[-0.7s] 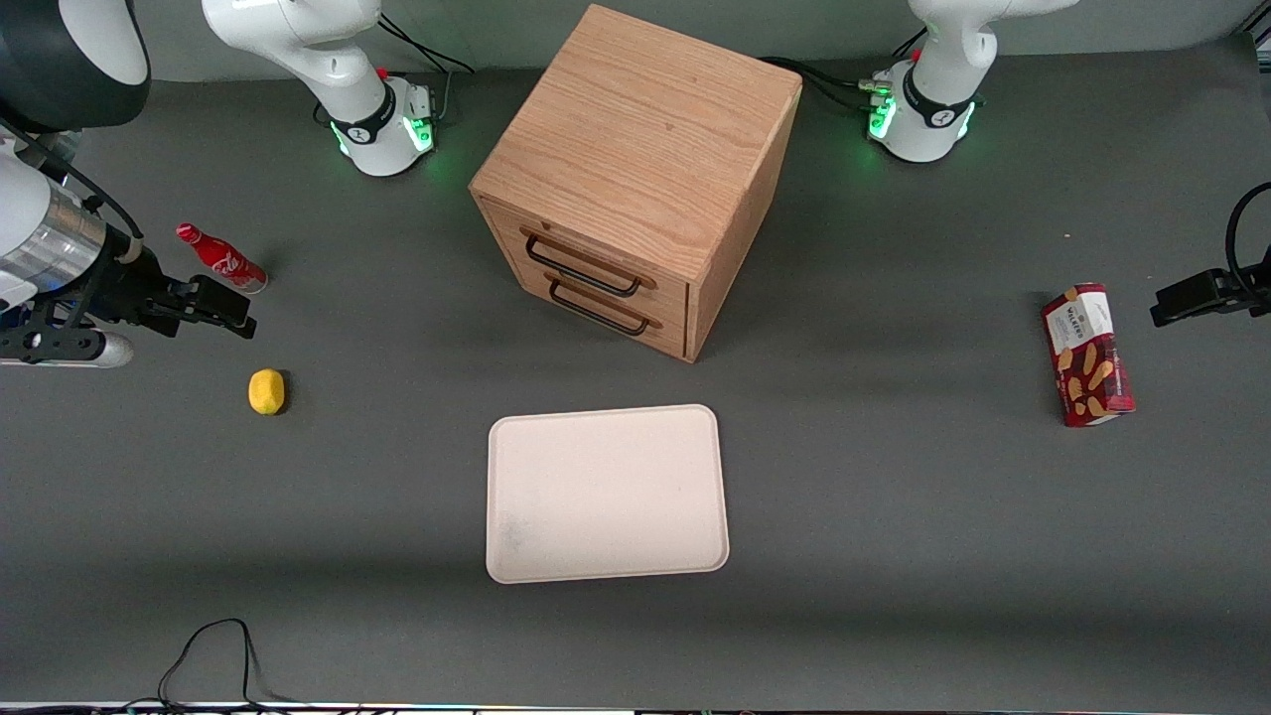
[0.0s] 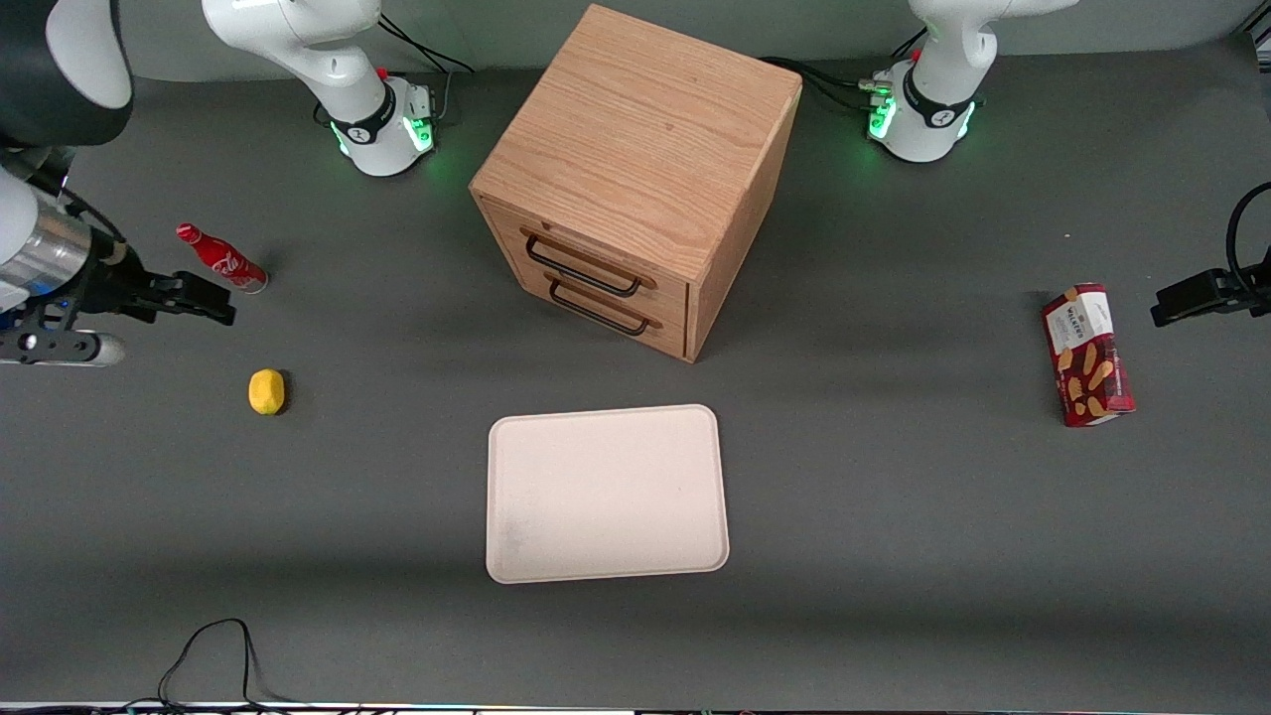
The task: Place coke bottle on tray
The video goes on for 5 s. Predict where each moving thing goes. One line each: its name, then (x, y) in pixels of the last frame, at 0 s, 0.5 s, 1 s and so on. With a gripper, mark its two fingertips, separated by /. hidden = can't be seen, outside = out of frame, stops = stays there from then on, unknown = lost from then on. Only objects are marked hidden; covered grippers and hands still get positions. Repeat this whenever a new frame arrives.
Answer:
red coke bottle: (226, 260) (226, 260) (226, 260) (226, 260) (226, 260) (224, 265) (217, 272) (205, 293) (250, 352) (371, 427) (478, 494)
gripper: (155, 316)/(227, 318) (94, 278)/(159, 275) (137, 254)/(192, 249) (162, 244)/(213, 238) (170, 242)/(214, 237) (186, 244)/(204, 242) (183, 251)/(202, 249) (156, 261)/(179, 256) (168, 325)/(196, 319) (346, 419)/(371, 412) (445, 483)/(467, 476)

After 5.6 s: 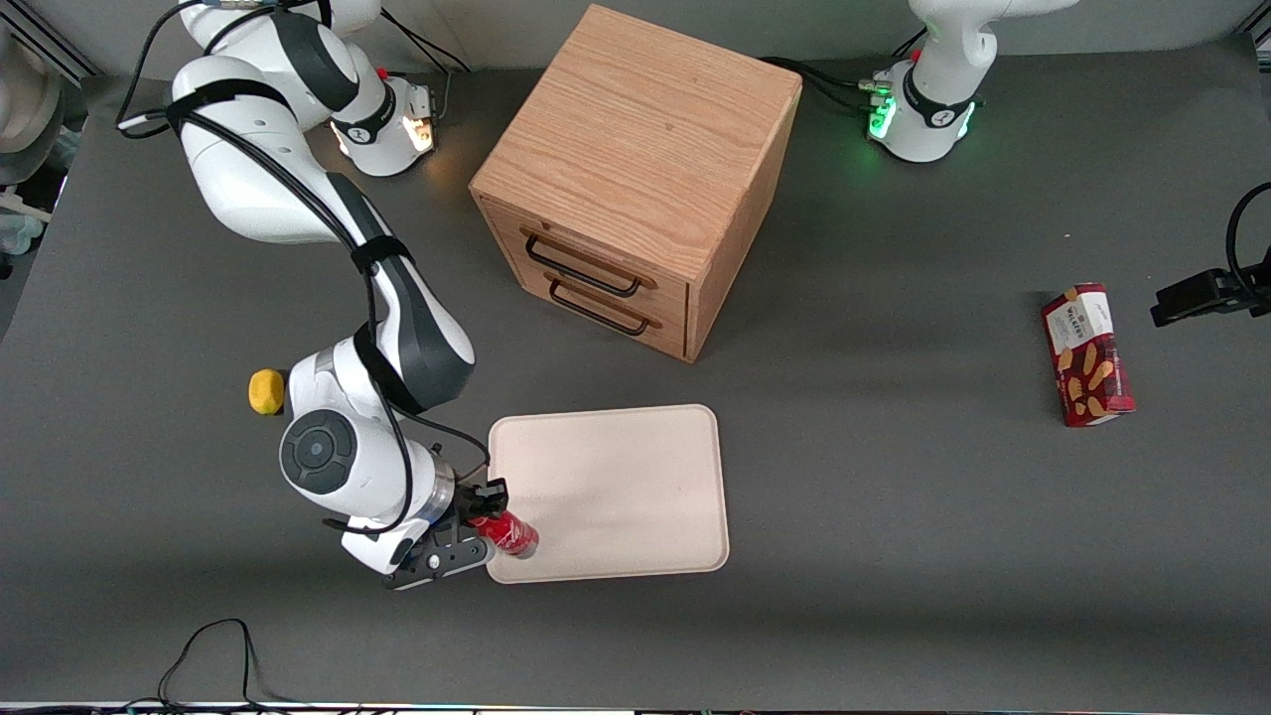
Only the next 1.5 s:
gripper: (475, 520)/(496, 513) (459, 525)/(509, 510) (447, 529)/(507, 512) (325, 470)/(391, 462)

